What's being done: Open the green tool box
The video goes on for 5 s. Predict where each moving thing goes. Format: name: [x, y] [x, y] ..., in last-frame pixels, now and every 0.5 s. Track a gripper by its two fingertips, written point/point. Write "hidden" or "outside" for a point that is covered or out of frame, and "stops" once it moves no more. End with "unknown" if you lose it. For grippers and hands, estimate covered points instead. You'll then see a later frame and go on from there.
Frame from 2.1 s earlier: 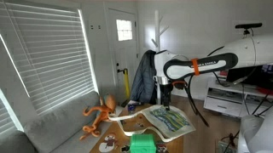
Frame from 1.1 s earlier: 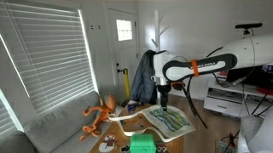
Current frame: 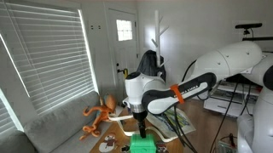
green tool box: [143, 145] [143, 145] [142, 145] [139, 141] [136, 137] [139, 137] [139, 135] [139, 133] [140, 131] [141, 129] [139, 130]
gripper: [142, 123]/[144, 137] [141, 132]/[141, 147] [144, 134]/[146, 149] [141, 131]/[141, 141] [138, 126]/[140, 133] [142, 128]/[146, 131] [145, 126]/[149, 127] [147, 123]/[149, 119] [146, 125]/[147, 121] [148, 123]/[149, 115] [145, 125]/[144, 116]

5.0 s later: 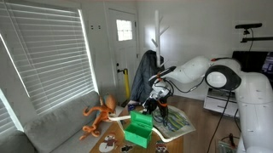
green tool box: [139, 130] [141, 137] [144, 141] [145, 140] [143, 139] [143, 136] [148, 129] [151, 129] [154, 128] stops
gripper: [145, 125]/[144, 116] [145, 132]/[143, 125] [148, 135]/[149, 129] [149, 133]/[151, 126] [147, 132]/[147, 124] [147, 131]/[146, 122] [153, 124]/[153, 117] [157, 122]/[158, 115] [159, 123]/[158, 115] [157, 122]/[156, 114] [157, 118]/[156, 107]

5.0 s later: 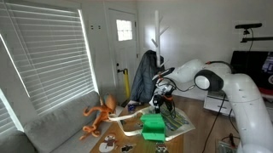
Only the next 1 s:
gripper: [157, 118]/[156, 107] [157, 108]/[156, 99] [156, 105]/[154, 99]

